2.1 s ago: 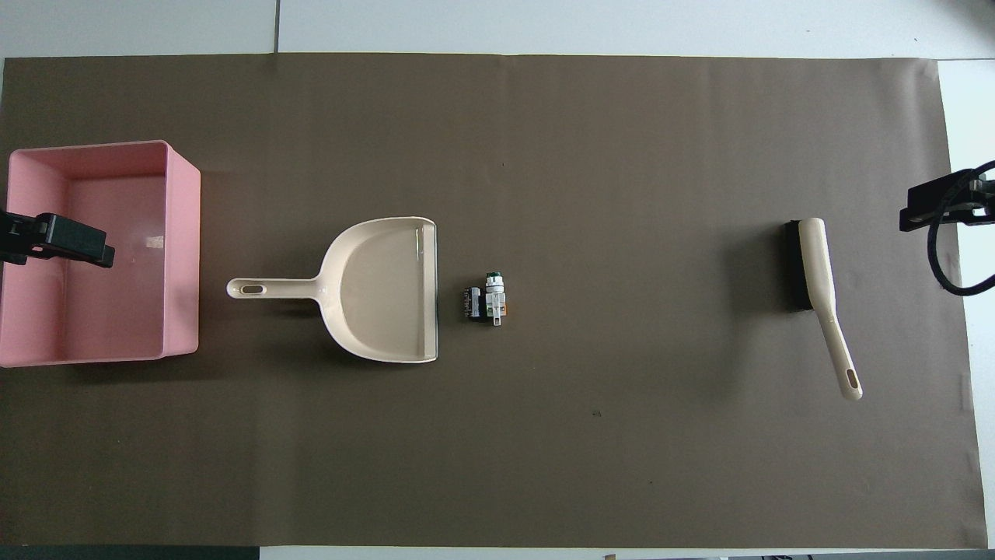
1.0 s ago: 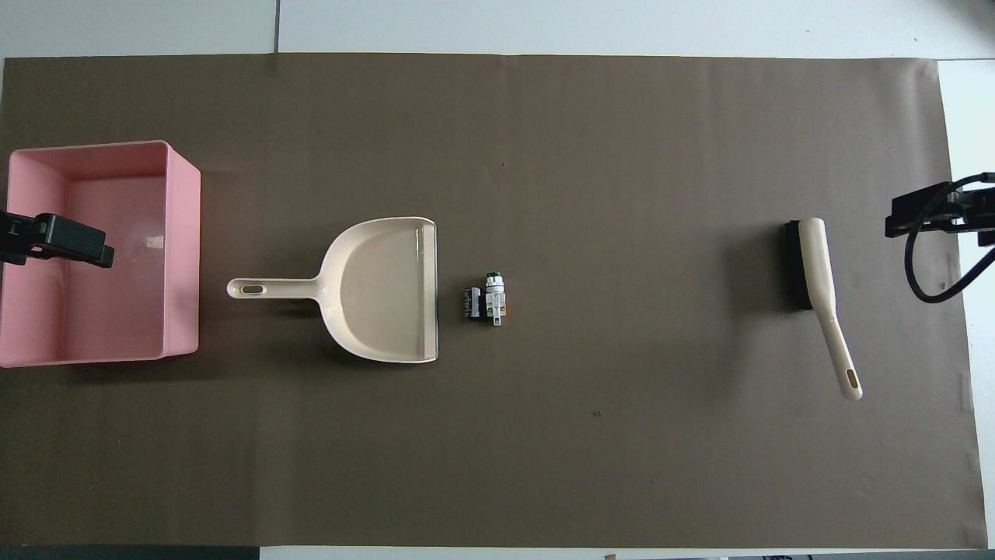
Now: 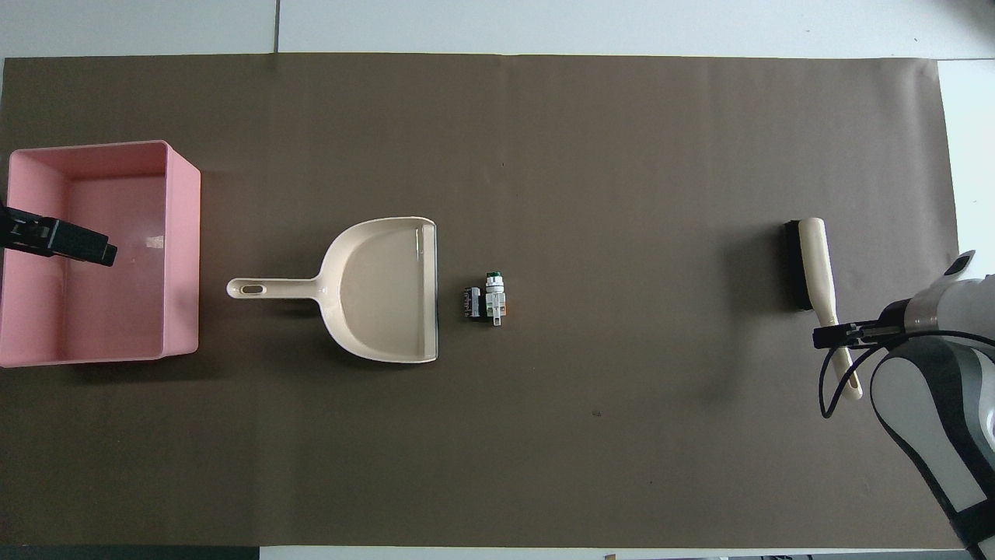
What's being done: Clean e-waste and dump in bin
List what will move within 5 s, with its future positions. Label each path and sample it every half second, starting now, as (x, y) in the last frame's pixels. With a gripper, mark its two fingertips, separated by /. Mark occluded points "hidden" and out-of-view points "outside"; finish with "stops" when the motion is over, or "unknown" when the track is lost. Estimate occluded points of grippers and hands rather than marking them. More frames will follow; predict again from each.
beige hand brush with black bristles: (819, 294) (819, 294) (819, 294) (820, 293) (824, 290) (767, 283) (696, 298) (612, 333) (572, 356) (526, 368) (461, 358)
white and orange push-button switch: (496, 299) (496, 299) (496, 299) (496, 299) (496, 299) (496, 299) (496, 299) (496, 299) (496, 299) (492, 298) (437, 283)
robot's left gripper: (99, 253)/(21, 239) (120, 270)/(77, 211) (223, 278)/(208, 214) (269, 291)/(260, 233) (286, 312)/(279, 258) (296, 308)/(290, 270) (291, 293)/(287, 274) (272, 285)/(271, 265) (305, 285)/(304, 265) (311, 296)/(310, 276) (314, 304)/(313, 284)
robot's right gripper: (879, 335)/(819, 338) (874, 336)/(817, 344) (868, 339)/(813, 347) (846, 342)/(825, 345) (844, 340)/(829, 342) (797, 327)/(779, 327) (697, 354)/(679, 352) (605, 386)/(588, 385) (580, 406)/(564, 407) (547, 419)/(530, 420) (456, 404)/(440, 403)

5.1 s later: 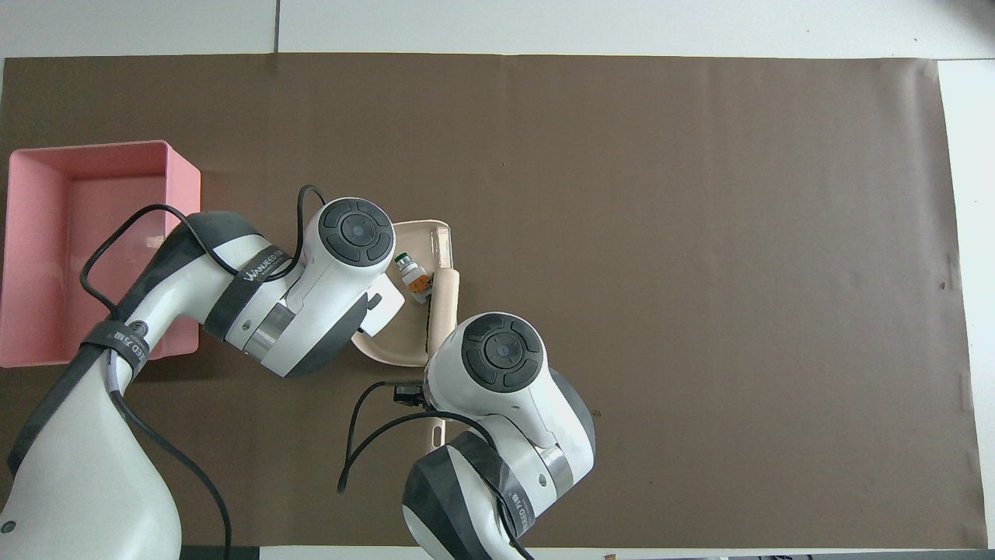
beige dustpan: (389, 294) (375, 279) (363, 270) (275, 249) (161, 230) (67, 223) (9, 224) (4, 231) (6, 238) (6, 236) (12, 232)
beige hand brush with black bristles: (441, 352) (452, 346) (576, 320) (752, 289) (827, 270) (824, 277) (815, 288) (814, 292) stops
small black electronic component: hidden (350, 268) (341, 265) (257, 246) (149, 233) (55, 224) (0, 219) hidden (81, 216) (145, 212) (145, 212)
white and orange push-button switch: (415, 277) (401, 262) (391, 254) (305, 232) (179, 214) (72, 208) (9, 211) (18, 216) (104, 219) (162, 226) (162, 226)
robot's left gripper: (313, 304)/(312, 284) (303, 289)/(302, 269) (288, 282)/(288, 263) (201, 267)/(202, 244) (79, 255)/(80, 232) outside outside outside outside outside outside
robot's right gripper: (446, 401)/(429, 401) (447, 401)/(430, 400) (573, 382)/(553, 380) (783, 342)/(763, 341) (862, 321)/(844, 321) (839, 330)/(823, 333) (842, 336)/(826, 337) (837, 341)/(821, 343) (835, 345)/(818, 346) (853, 345)/(811, 350) (903, 297)/(831, 300)

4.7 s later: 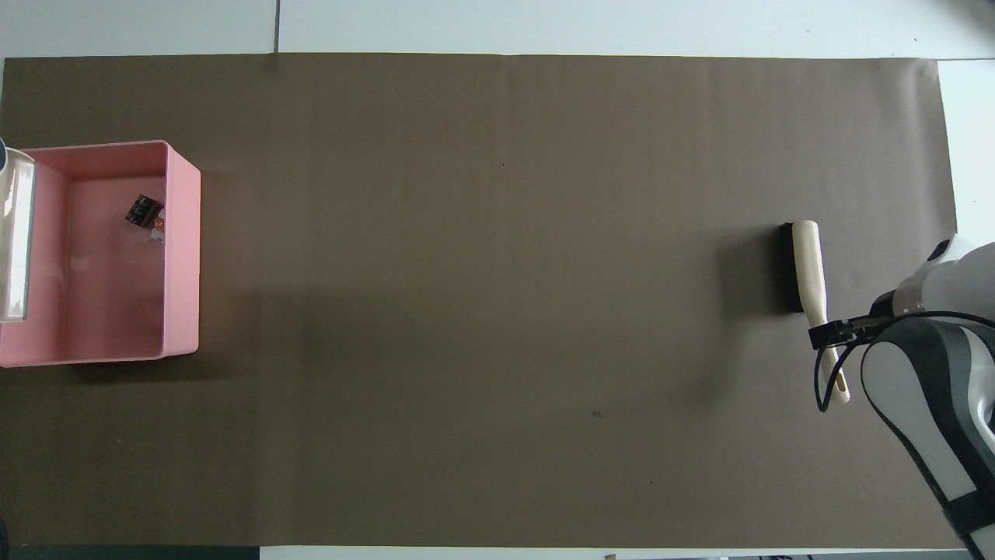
beige dustpan: (6, 235) (18, 230) (111, 233) (269, 273) (346, 296) (377, 307) (389, 311) stops
robot's left gripper: outside outside outside (171, 275)/(173, 253) (263, 303)/(263, 282) (309, 317)/(309, 297) (286, 322)/(280, 277) (166, 309)/(125, 256) (123, 295)/(57, 273) (91, 256)/(13, 250) (71, 252)/outside
robot's right gripper: (875, 333)/(818, 340) (895, 287)/(819, 284) (920, 263)/(836, 251) (961, 247)/(871, 240) (968, 246)/(879, 242) (981, 240)/(888, 240) stops

